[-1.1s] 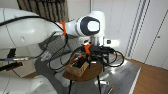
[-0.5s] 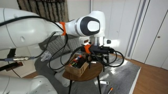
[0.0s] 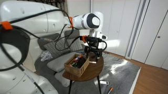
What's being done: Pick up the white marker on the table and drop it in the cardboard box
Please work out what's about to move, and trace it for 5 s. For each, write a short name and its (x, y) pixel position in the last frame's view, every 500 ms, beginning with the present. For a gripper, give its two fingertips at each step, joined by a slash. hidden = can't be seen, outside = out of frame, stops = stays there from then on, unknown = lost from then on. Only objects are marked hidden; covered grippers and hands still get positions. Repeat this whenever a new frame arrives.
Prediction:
gripper: (97, 62)/(88, 59) (98, 59)/(92, 56) (97, 57)/(92, 55) (94, 58)/(93, 56) (94, 58)/(94, 56) (97, 58)/(97, 55) (95, 59)/(95, 55) (91, 62)/(91, 58) (92, 65)/(93, 60) (94, 64)/(94, 62) (95, 62)/(95, 61)

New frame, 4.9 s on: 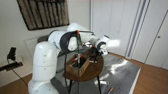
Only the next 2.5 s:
white marker: (93, 62) (92, 55) (92, 50) (88, 51) (85, 52) (82, 53)
gripper: (94, 62)/(95, 61) (96, 56)/(97, 55) (96, 51)/(96, 49) (92, 49)/(91, 47) (88, 49)/(87, 48) (86, 52)/(85, 51)

